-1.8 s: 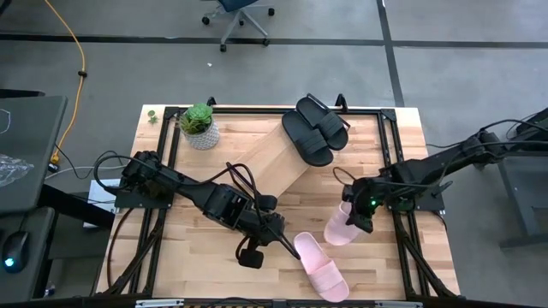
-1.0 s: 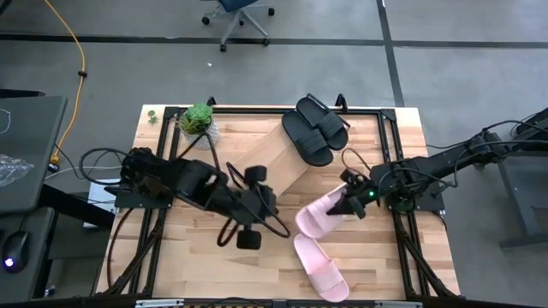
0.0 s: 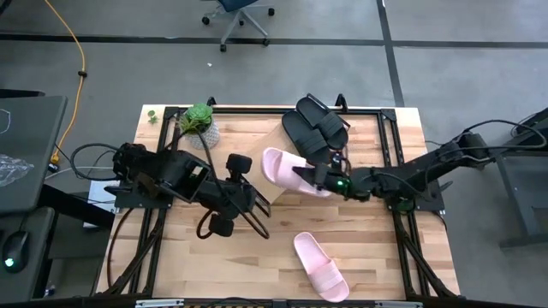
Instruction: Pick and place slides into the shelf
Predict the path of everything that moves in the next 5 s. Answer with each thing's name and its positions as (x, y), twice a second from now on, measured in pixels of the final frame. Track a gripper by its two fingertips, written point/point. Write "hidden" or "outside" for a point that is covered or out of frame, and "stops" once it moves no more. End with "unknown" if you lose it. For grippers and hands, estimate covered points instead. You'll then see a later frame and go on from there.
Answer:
pink slide sandal: (297, 172) (279, 167) (268, 164) (266, 167) (268, 170) (267, 168) (266, 168) (264, 169) stops
robot's left gripper: (251, 197)/(251, 198) (242, 185)/(242, 185) (240, 181)/(240, 181) stops
robot's right gripper: (294, 168)/(294, 168) (269, 158)/(269, 158) (260, 156)/(260, 156) (260, 158)/(260, 158) (263, 160)/(263, 160) (263, 158)/(263, 158) (260, 157)/(260, 157) (257, 155)/(259, 159) (252, 156)/(255, 160) (252, 162)/(254, 166) (261, 159)/(264, 162)

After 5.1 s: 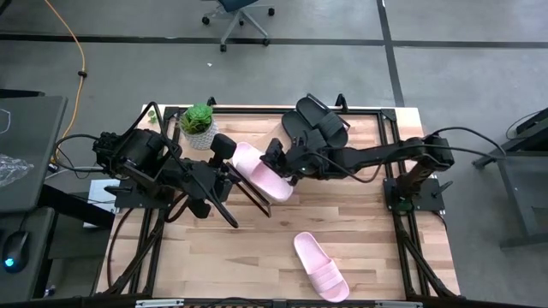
robot's left gripper: (239, 179)/(239, 180) (239, 179)/(239, 180) (240, 176)/(240, 176) (241, 170)/(241, 170) stops
robot's right gripper: (261, 159)/(264, 162) (274, 177)/(278, 176) (299, 185)/(304, 183) (298, 181)/(298, 181) (289, 183)/(289, 183) (287, 185)/(287, 185) (286, 184)/(286, 184) (281, 162)/(281, 162) (275, 155)/(275, 155) (266, 162)/(266, 162) (267, 161)/(267, 161)

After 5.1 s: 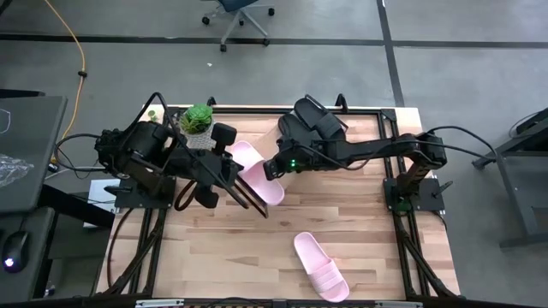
robot's left gripper: (242, 168)/(242, 168) (242, 168)/(242, 168) (242, 168)/(242, 168) (242, 170)/(242, 170) (242, 171)/(242, 171) (242, 173)/(242, 173) (241, 177)/(241, 177) (241, 177)/(241, 177) (255, 211)/(255, 211) (278, 233)/(278, 233) (307, 254)/(307, 254)
robot's right gripper: (269, 161)/(269, 161) (282, 158)/(282, 158) (301, 161)/(301, 161) (309, 156)/(309, 156) (300, 155)/(300, 155) (304, 187)/(305, 187) (314, 236)/(314, 236) (314, 256)/(314, 256) (340, 235)/(340, 235) (354, 239)/(354, 239) (358, 242)/(358, 242)

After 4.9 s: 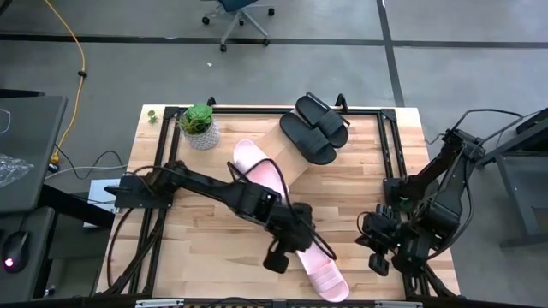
pink slide sandal: (321, 268) (321, 268) (321, 268) (321, 268) (321, 268) (321, 268) (321, 268) (321, 268) (321, 269) (322, 274) (323, 279)
robot's left gripper: (303, 251)/(303, 251) (315, 263)/(315, 263) (314, 269)/(314, 269) (290, 238)/(290, 238) (247, 205)/(247, 205) (231, 224)/(231, 224) stops
robot's right gripper: (357, 241)/(357, 241) (361, 242)/(361, 242) (360, 244)/(360, 244) (354, 270)/(354, 270) (322, 274)/(322, 273) (321, 272)/(323, 269) (324, 260)/(325, 254) (330, 272)/(326, 264) (330, 281)/(326, 273) (328, 285)/(327, 282) (328, 288)/(328, 288)

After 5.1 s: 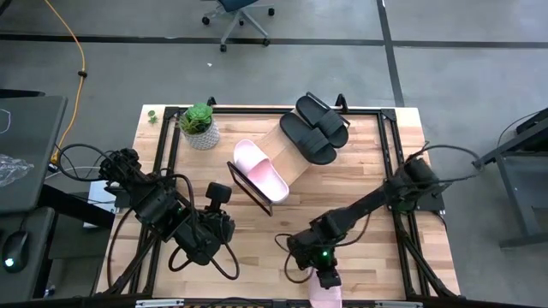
pink slide sandal: (324, 281) (301, 266) (272, 203) (284, 165) (285, 157) (286, 150) (286, 153) (284, 153) (282, 154) stops
robot's left gripper: (230, 223)/(230, 223) (226, 212)/(226, 212) (219, 200)/(219, 201) stops
robot's right gripper: (329, 289)/(329, 289) (302, 274)/(302, 274) (269, 201)/(269, 201) (282, 157)/(282, 157) (279, 148)/(279, 148) (281, 141)/(281, 141) (280, 144)/(280, 144) (278, 142)/(278, 142) (275, 145)/(275, 145) (270, 143)/(273, 146) (270, 146)/(273, 149)

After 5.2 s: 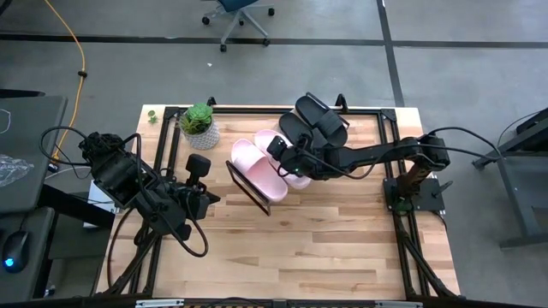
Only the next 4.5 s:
robot's left gripper: (219, 198)/(219, 198) (220, 197)/(220, 197) (220, 197)/(220, 197) (219, 199)/(219, 199) (219, 199)/(219, 200) (219, 199)/(219, 199) (219, 199)/(219, 199) (219, 200)/(219, 200) (219, 200)/(219, 200) (218, 187)/(218, 187)
robot's right gripper: (270, 149)/(274, 152) (277, 149)/(281, 152) (286, 164)/(290, 164) (304, 188)/(304, 188) (312, 188)/(312, 188) (310, 189)/(310, 189) (304, 183)/(304, 183) (304, 181)/(304, 181) (304, 194)/(304, 194) (303, 204)/(303, 204)

